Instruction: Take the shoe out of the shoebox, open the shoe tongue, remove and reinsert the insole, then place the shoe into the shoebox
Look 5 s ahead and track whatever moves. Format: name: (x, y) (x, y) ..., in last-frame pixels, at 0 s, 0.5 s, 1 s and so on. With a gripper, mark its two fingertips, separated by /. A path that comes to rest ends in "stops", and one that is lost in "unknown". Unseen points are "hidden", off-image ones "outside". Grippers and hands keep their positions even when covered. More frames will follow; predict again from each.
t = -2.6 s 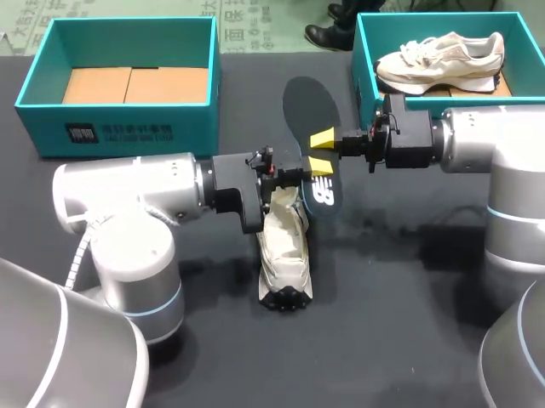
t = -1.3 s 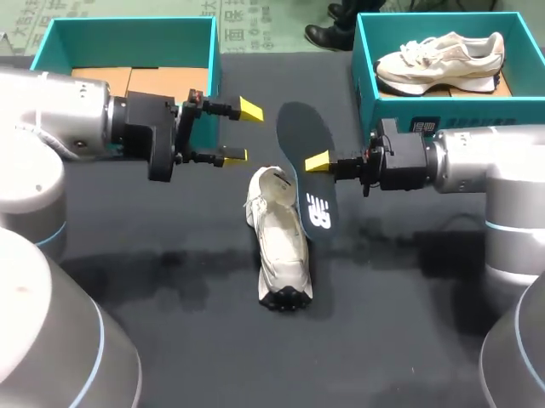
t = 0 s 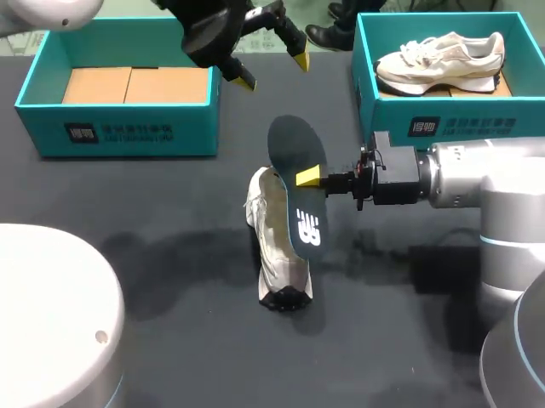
black insole with white logo: (301, 187) (301, 187) (301, 187) (301, 187) (301, 187) (301, 187) (301, 187) (301, 184) (297, 181) (290, 184) (285, 187)
robot's left gripper: (305, 65)/(258, 83) (330, 73)/(274, 78) (336, 89)/(279, 80) (314, 96)/(256, 96) (287, 95)/(232, 112) (278, 96)/(231, 122) (264, 104)/(231, 139) (265, 130)/(243, 164) (265, 143)/(256, 178) (277, 140)/(272, 175) (289, 152)/(285, 170)
robot's right gripper: (297, 178)/(297, 181) (297, 178)/(297, 181) (297, 178)/(297, 181) (297, 178)/(297, 181) (297, 178)/(297, 181) (297, 178)/(297, 181) (297, 178)/(297, 181) (297, 174)/(298, 177) (293, 173)/(294, 176) (285, 174)/(285, 177) (281, 179)/(281, 182)

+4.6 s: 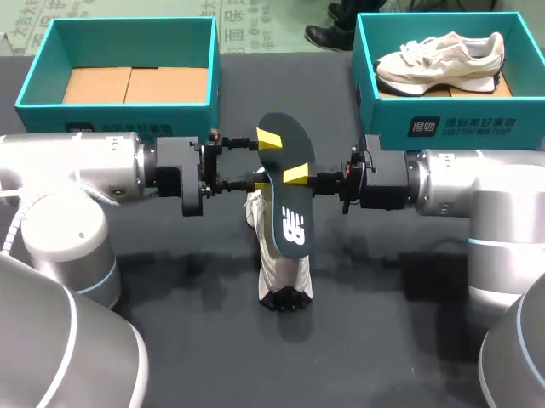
black insole with white logo: (289, 184) (284, 188) (284, 190) (283, 191) (269, 196) (254, 211) (248, 220) (255, 253) (256, 262) (254, 247) (255, 239)
robot's left gripper: (282, 143)/(277, 175) (289, 153)/(286, 169) (292, 157)/(289, 167) (293, 163)/(292, 165) (275, 167)/(274, 169) (264, 186)/(263, 188) (258, 190)/(258, 192) (274, 231)/(274, 234) (271, 241)/(271, 244) stops
robot's right gripper: (284, 175)/(284, 179) (280, 179)/(280, 182) (281, 181)/(280, 184) (284, 179)/(283, 186) (307, 160)/(308, 188) (312, 163)/(314, 189) (309, 177)/(324, 186) (321, 221)/(335, 206) (326, 232)/(340, 213) (327, 269)/(335, 232) (325, 276)/(330, 237)

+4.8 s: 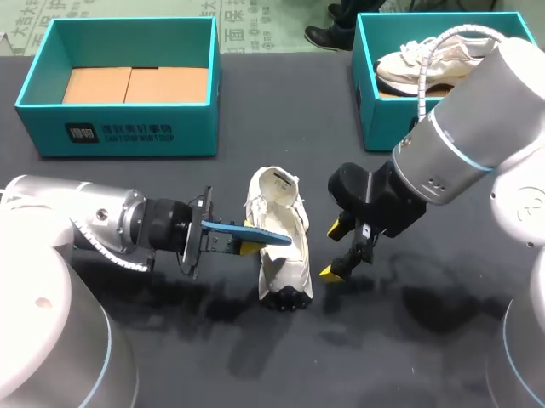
black insole with white logo: (253, 235) (257, 244) (264, 246) (271, 249) (277, 249) (280, 248) (284, 247) (286, 245) stops
robot's left gripper: (268, 239)/(267, 242) (273, 245)/(272, 248) (280, 248)/(280, 251) (288, 248)/(288, 251) (289, 249)/(288, 252) (292, 250)/(292, 253) (298, 246)/(298, 249) (299, 245)/(298, 248) (296, 244)/(296, 247) (292, 241)/(292, 244) (291, 241)/(291, 244)
robot's right gripper: (325, 277)/(332, 240) (326, 269)/(326, 226) (315, 267)/(315, 225) (318, 262)/(316, 221) (327, 265)/(324, 225) stops

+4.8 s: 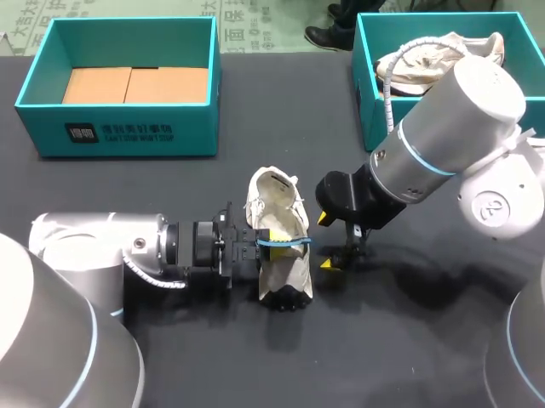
black insole with white logo: (284, 243) (283, 242) (283, 240) (284, 239) (285, 241) (285, 241) (285, 241) (284, 235) (283, 229) stops
robot's left gripper: (291, 242)/(291, 244) (290, 240)/(290, 242) (288, 239)/(288, 241) (291, 237)/(291, 242) (293, 231)/(294, 244) (295, 229)/(296, 244) (299, 240)/(299, 242) (293, 241)/(293, 244) (293, 238)/(293, 241) (294, 231)/(294, 243) (298, 229)/(298, 245)

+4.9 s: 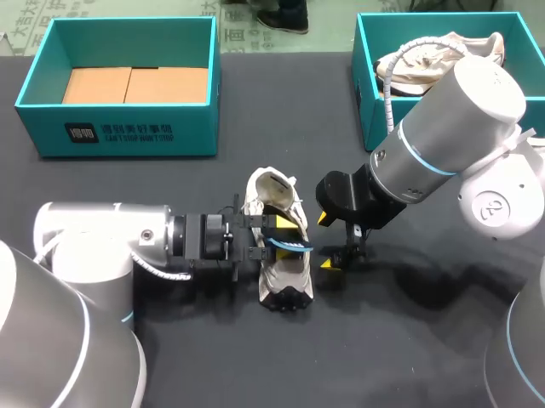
robot's left gripper: (297, 228)/(297, 245) (297, 239)/(297, 242) (294, 239)/(294, 242) (296, 236)/(296, 244) (296, 234)/(296, 247) (292, 243)/(291, 246) (291, 240)/(290, 243) (296, 233)/(295, 248) (292, 245)/(292, 247) (291, 241)/(291, 244) (293, 233)/(291, 250)

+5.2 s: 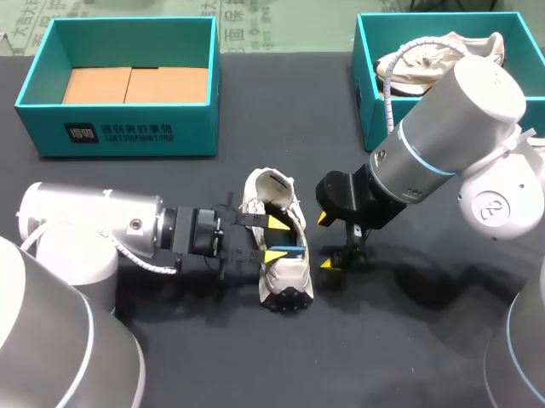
robot's left gripper: (289, 231)/(287, 250) (279, 233)/(275, 253) (259, 222)/(252, 241) (251, 207)/(240, 221) (240, 208)/(240, 208) (245, 204)/(245, 204) (250, 218)/(250, 218) (267, 233)/(267, 233) (278, 249)/(278, 249) (280, 259)/(280, 259) (289, 256)/(289, 256)
robot's right gripper: (326, 267)/(323, 227) (326, 267)/(323, 227) (352, 255)/(347, 215) (366, 253)/(359, 212) (392, 243)/(384, 201) (411, 243)/(402, 200) (424, 240)/(418, 196) (432, 243)/(425, 198) stops

